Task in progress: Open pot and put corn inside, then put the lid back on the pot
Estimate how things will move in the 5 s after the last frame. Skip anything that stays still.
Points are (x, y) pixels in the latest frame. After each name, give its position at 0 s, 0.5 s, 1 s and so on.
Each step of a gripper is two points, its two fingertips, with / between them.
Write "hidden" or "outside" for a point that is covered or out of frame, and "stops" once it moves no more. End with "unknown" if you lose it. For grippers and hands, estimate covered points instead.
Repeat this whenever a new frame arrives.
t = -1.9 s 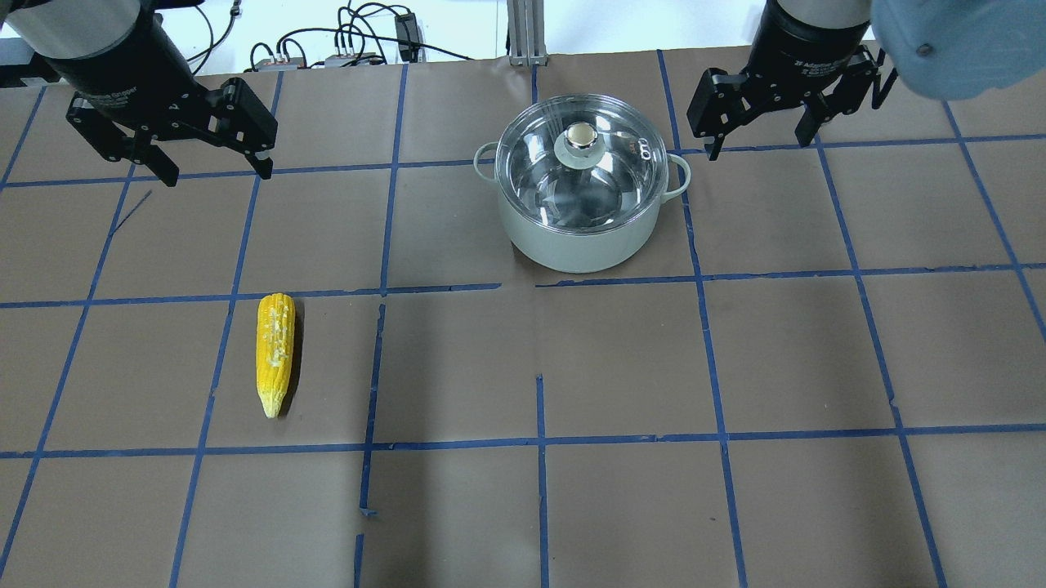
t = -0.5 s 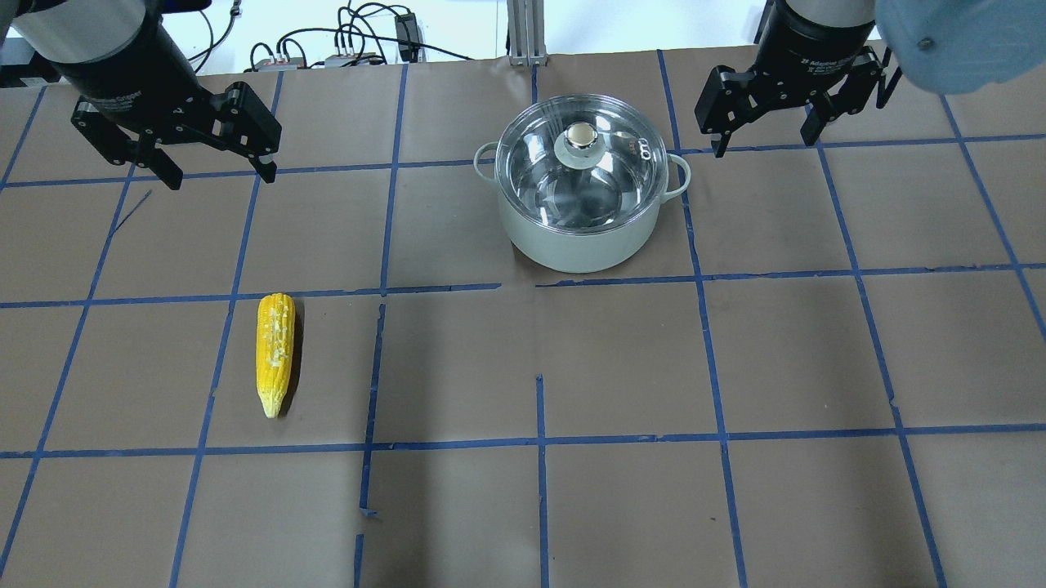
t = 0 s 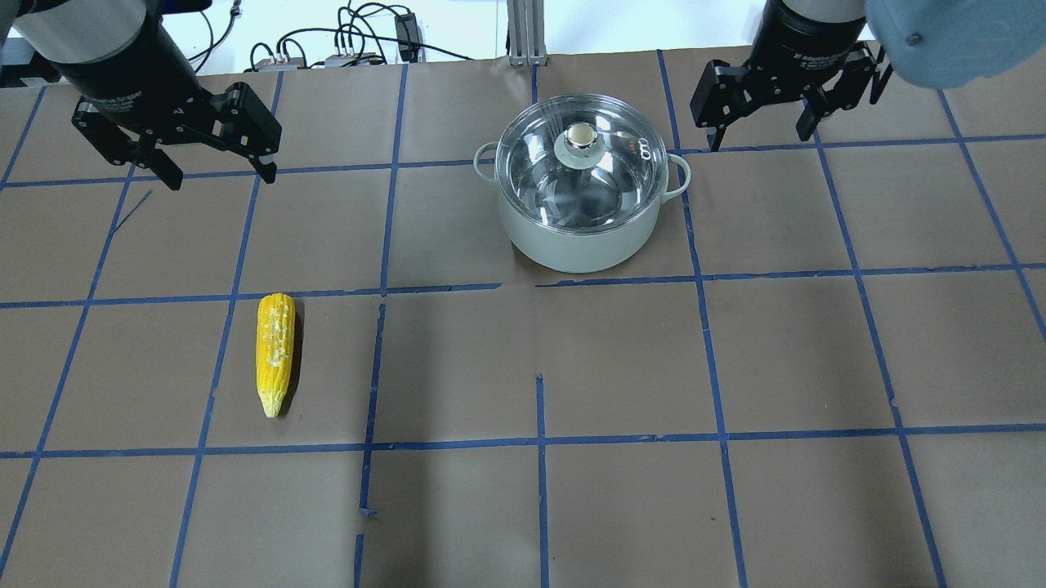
glass pot lid: (582, 162) (582, 162) (582, 162) (582, 162) (582, 161) (580, 160) (597, 138) (680, 109) (760, 123) (783, 168) (786, 184)
robot's left gripper: (181, 180)/(268, 175) (181, 181)/(268, 175) (181, 181)/(268, 176) (181, 181)/(268, 176) (182, 182)/(269, 176) (182, 182)/(269, 177) (182, 182)/(269, 177) (191, 204)/(274, 199) (189, 268)/(261, 258) (207, 310)/(267, 303) (235, 324)/(287, 318)
robot's right gripper: (690, 139)/(768, 134) (564, 103)/(632, 98) (525, 127)/(587, 119) (536, 141)/(597, 131) (541, 141)/(598, 132) (553, 141)/(589, 135) (571, 115)/(606, 109) (653, 83)/(692, 75) (755, 108)/(796, 99) (759, 159)/(799, 149) (772, 165)/(811, 157)

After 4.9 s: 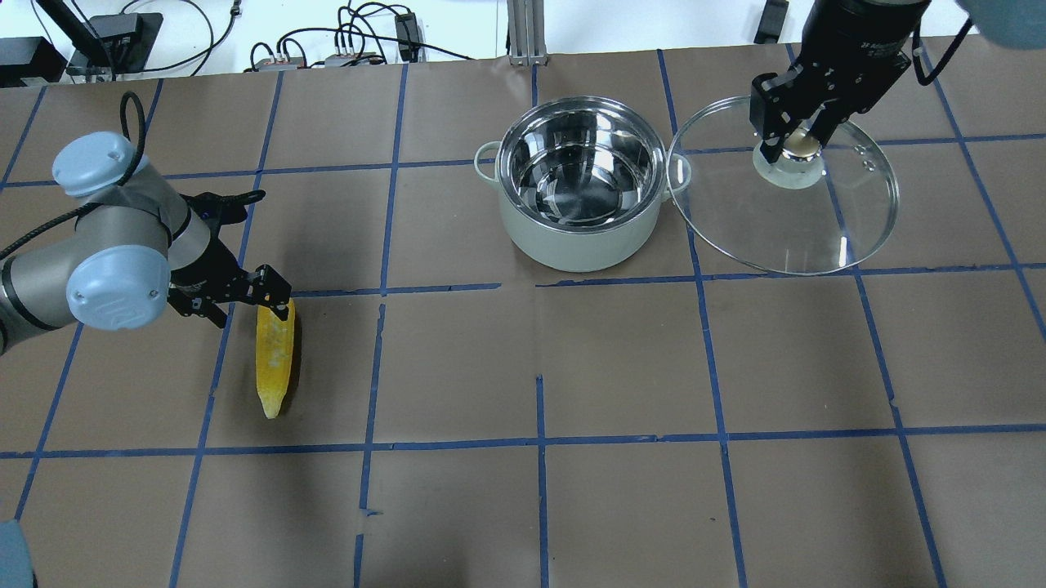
glass pot lid: (783, 185) (798, 183) (798, 182) (837, 180) (852, 177) (853, 176) (852, 178) (831, 175) (776, 173) (678, 173) (612, 169)
yellow corn cob: (275, 353) (270, 354) (291, 319) (350, 235) (440, 173) (537, 159) (556, 164) (564, 172) stops
robot's left gripper: (233, 323)/(286, 317) (250, 326)/(279, 322) (271, 291)/(286, 288) (329, 201)/(345, 199) (445, 118)/(459, 116) (529, 124)/(543, 123) (531, 129)/(560, 126) (481, 102)/(542, 95) (378, 87)/(445, 83) (245, 142)/(324, 142) (187, 167)/(273, 165)
robot's right gripper: (768, 166)/(808, 157) (776, 162)/(815, 154) (775, 161)/(813, 152) (818, 160)/(857, 153) (832, 157)/(871, 151) (831, 156)/(870, 150) (830, 157)/(869, 151) (827, 155)/(866, 150) (752, 152)/(791, 146) (635, 152)/(672, 143) (569, 134)/(604, 124)

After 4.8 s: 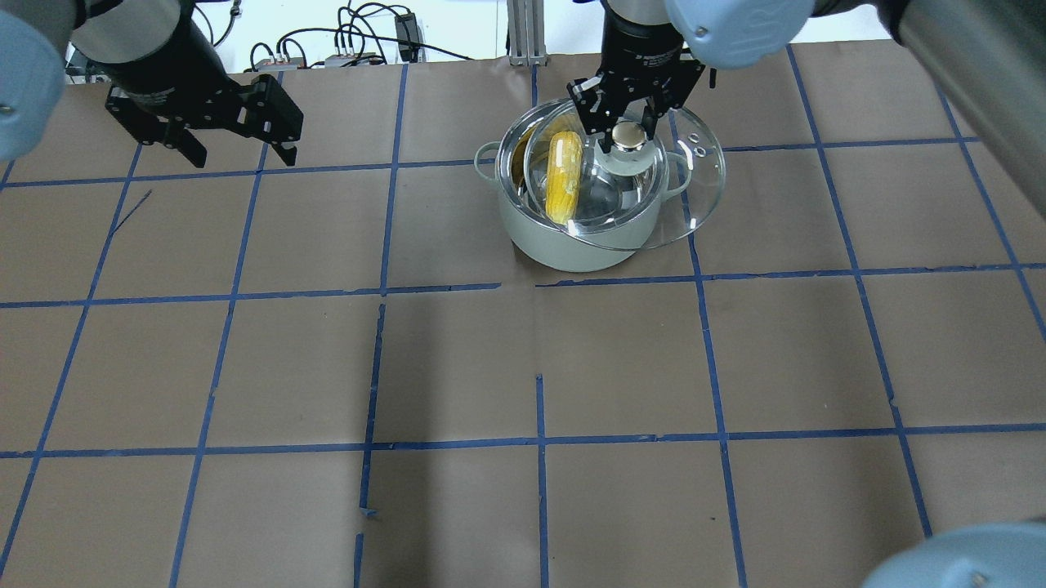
glass pot lid: (624, 173) (596, 165) (580, 161) stops
robot's right gripper: (591, 145)/(627, 135) (558, 129)/(591, 119) (558, 138)/(590, 128) stops

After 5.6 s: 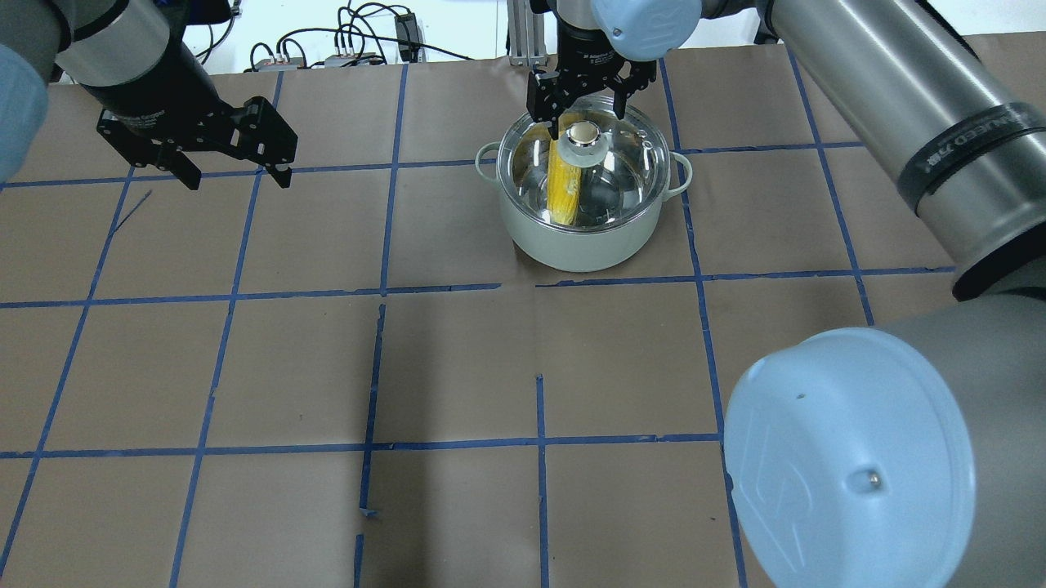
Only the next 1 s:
robot's right gripper: (552, 135)/(611, 118) (616, 113)/(679, 99) (695, 150)/(764, 141)

